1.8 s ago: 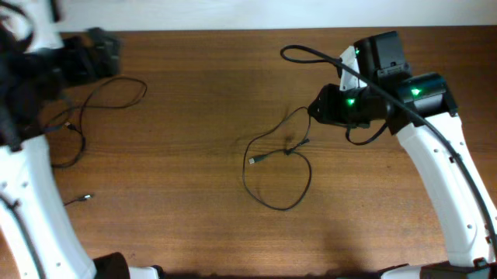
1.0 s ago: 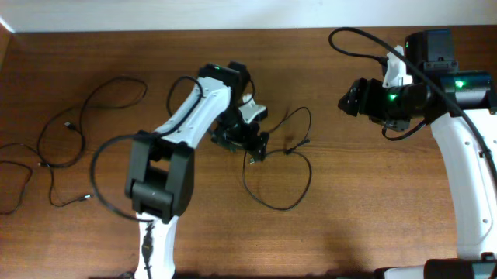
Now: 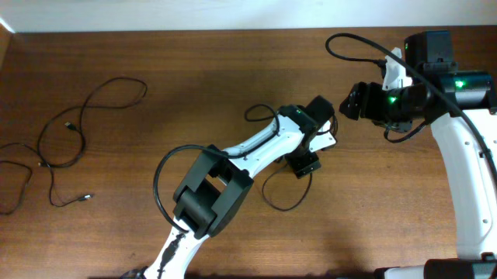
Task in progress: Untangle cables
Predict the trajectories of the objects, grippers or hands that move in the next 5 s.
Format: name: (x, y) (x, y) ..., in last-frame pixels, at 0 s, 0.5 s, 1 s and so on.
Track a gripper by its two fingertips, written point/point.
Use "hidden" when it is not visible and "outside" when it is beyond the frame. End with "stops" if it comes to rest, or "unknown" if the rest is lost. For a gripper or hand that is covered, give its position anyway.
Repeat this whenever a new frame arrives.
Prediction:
short black USB cable: (297, 161) (301, 157) (300, 156) (297, 154) (297, 155) (297, 156) (249, 132) (169, 92) (135, 91) (130, 116) (126, 142)
robot's left gripper: (293, 152)/(307, 173) (307, 134)/(317, 159) (322, 142)/(327, 154) (283, 109)/(286, 113) (242, 84)/(258, 93) (265, 140)/(279, 146) (291, 155)/(291, 155) (189, 10)/(189, 10) (118, 59)/(118, 59) (98, 68)/(139, 59) (129, 31)/(169, 35)
robot's right gripper: (342, 108)/(371, 117) (342, 109)/(371, 117) (339, 110)/(368, 119) (339, 110)/(368, 119) (339, 112)/(368, 121) (339, 112)/(368, 121) (339, 112)/(368, 121) (339, 112)/(368, 121) (339, 112)/(368, 120) (339, 113)/(368, 121) (344, 120)/(369, 127)

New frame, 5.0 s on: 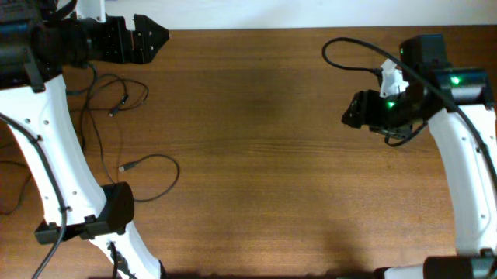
robot's left gripper: (129, 31)/(169, 35) (123, 33)/(164, 36) (123, 33)/(164, 36) (122, 33)/(164, 36) (122, 33)/(164, 36) (123, 33)/(164, 36) (121, 40)/(163, 42) (136, 94)/(178, 105) (146, 149)/(189, 160) (152, 164)/(193, 174) (151, 166)/(192, 175)
robot's right gripper: (344, 120)/(369, 127) (359, 132)/(401, 140) (361, 116)/(405, 115) (371, 131)/(422, 120) (350, 167)/(391, 158) (345, 172)/(383, 166) stops

